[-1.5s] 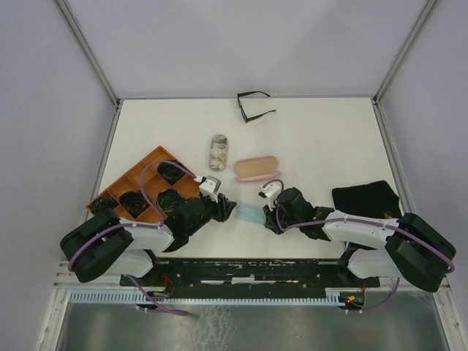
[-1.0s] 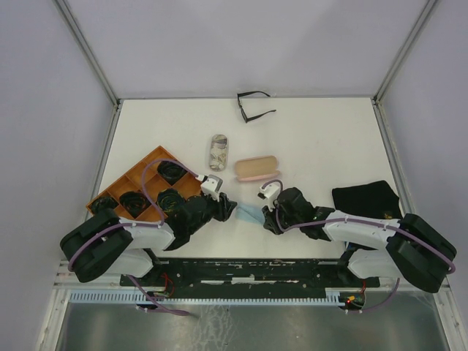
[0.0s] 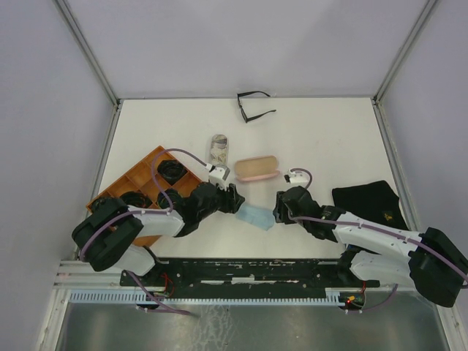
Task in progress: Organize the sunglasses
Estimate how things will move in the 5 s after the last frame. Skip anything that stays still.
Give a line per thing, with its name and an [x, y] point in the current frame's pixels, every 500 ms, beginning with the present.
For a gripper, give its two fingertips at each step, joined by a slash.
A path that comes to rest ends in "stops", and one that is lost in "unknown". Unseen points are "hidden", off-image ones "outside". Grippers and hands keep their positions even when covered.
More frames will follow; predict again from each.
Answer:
robot's left gripper: [233, 194]/[244, 198] [236, 200]/[246, 204] [236, 200]/[246, 204] [233, 199]/[244, 201] [229, 195]/[240, 198] [228, 197]/[239, 200] [227, 198]/[238, 201] [224, 205]/[235, 206] [229, 206]/[238, 207] [232, 204]/[239, 205] [235, 204]/[239, 205]
robot's right gripper: [274, 212]/[283, 211] [274, 216]/[283, 216] [271, 211]/[275, 211] [268, 204]/[272, 204] stops

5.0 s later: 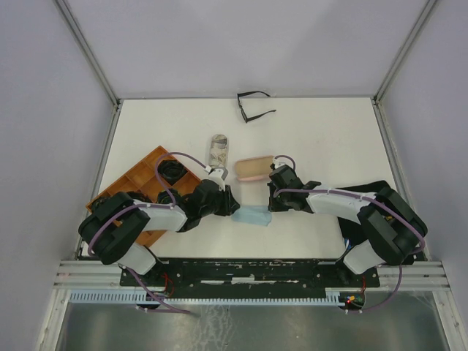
light blue cleaning cloth: [252, 215] [252, 211] [253, 207] [252, 206] stops
robot's left gripper: [235, 204]/[239, 205] [238, 201]/[238, 201] [239, 197]/[239, 197] [240, 195]/[240, 195] [235, 197]/[235, 197] stops
robot's right gripper: [270, 207]/[270, 207] [269, 201]/[269, 201] [274, 197]/[274, 197] [273, 196]/[275, 196] [266, 198]/[273, 197] [264, 198]/[272, 198] [262, 197]/[269, 197] [266, 197]/[266, 197] [266, 191]/[266, 191] stops

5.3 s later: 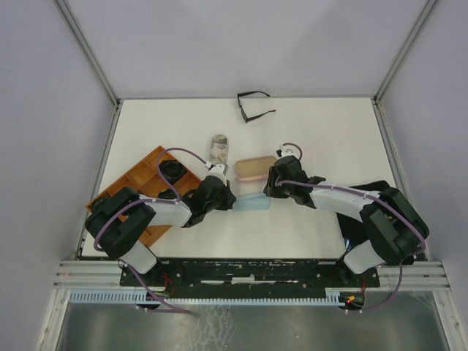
light blue cleaning cloth: [252, 203] [252, 203] [252, 203] [253, 201] [254, 200] [257, 190] [260, 175] [257, 167] stops
robot's left gripper: [235, 198]/[235, 198] [235, 198]/[235, 198] [235, 198]/[235, 198] [235, 199]/[235, 199] [236, 198]/[236, 198] [241, 183]/[241, 183] [244, 168]/[244, 168] [242, 162]/[242, 162] stops
robot's right gripper: [265, 190]/[271, 191] [262, 193]/[271, 194] [264, 195]/[265, 195] [264, 192]/[264, 192] [266, 188]/[266, 188] [271, 183]/[271, 183] [275, 165]/[275, 165] [272, 161]/[272, 161] stops

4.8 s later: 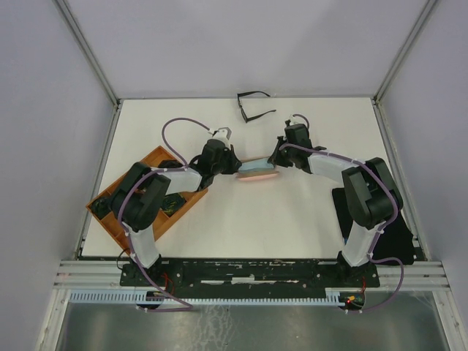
light blue cleaning cloth: [257, 165] [256, 164] [256, 164] [257, 166] [257, 167] [258, 168] [259, 170] [261, 174] [264, 177] stops
pink glasses case: [257, 169] [256, 166] [255, 166] [255, 167] [255, 168] [255, 168] [255, 170] [257, 174] [260, 177] stops
robot's left gripper: [240, 163]/[240, 163] [240, 159]/[240, 159] [240, 154]/[241, 154] [247, 145]/[254, 146] [246, 141]/[258, 143] [224, 145]/[239, 145] [221, 159]/[235, 158] [223, 153]/[237, 152] [226, 142]/[240, 140] [243, 106]/[257, 110] [250, 114]/[261, 121]
robot's right gripper: [270, 160]/[270, 160] [270, 157]/[270, 157] [269, 155]/[274, 156] [277, 159]/[285, 161] [283, 163]/[293, 165] [262, 156]/[271, 156] [262, 165]/[266, 165] [271, 175]/[272, 175] [269, 177]/[277, 177] [281, 169]/[291, 169] [297, 193]/[308, 194]

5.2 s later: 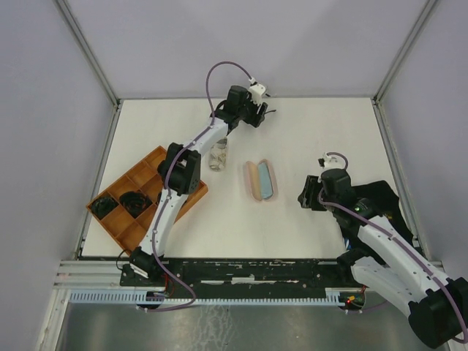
black sunglasses: [254, 107] [254, 107] [257, 109] [256, 110] [260, 117] [279, 131] [300, 149] [299, 181] [298, 203] stops
robot's left gripper: [254, 111]/[265, 119] [256, 113]/[265, 121] [256, 117]/[263, 122] [260, 119]/[262, 122] [267, 132]/[267, 132] [282, 146]/[282, 146] [305, 169]/[305, 169] [299, 203]/[299, 203] [293, 216]/[293, 226] [283, 192]/[287, 204] [243, 172]/[252, 184]
robot's right gripper: [299, 198]/[310, 198] [299, 199]/[310, 200] [299, 200]/[310, 201] [299, 200]/[310, 200] [301, 197]/[312, 197] [313, 194]/[325, 195] [339, 186]/[352, 189] [340, 189]/[353, 192] [336, 189]/[352, 192] [307, 184]/[327, 182] [291, 182]/[305, 177]

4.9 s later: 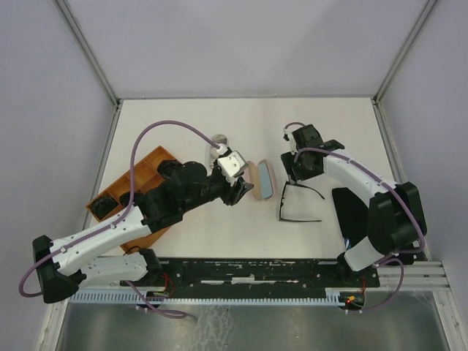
black sunglasses: [298, 203] [298, 203] [299, 199] [300, 198] [300, 199] [300, 200] [292, 207] [283, 217] stops
robot's right gripper: [291, 182]/[306, 177] [290, 189]/[300, 184] [289, 189]/[295, 186] [287, 182]/[300, 175] [289, 187]/[300, 178] [290, 186]/[297, 180] [287, 189]/[289, 187] [287, 200]/[287, 200] [283, 205]/[289, 202] [285, 204]/[293, 199] [286, 201]/[286, 200]

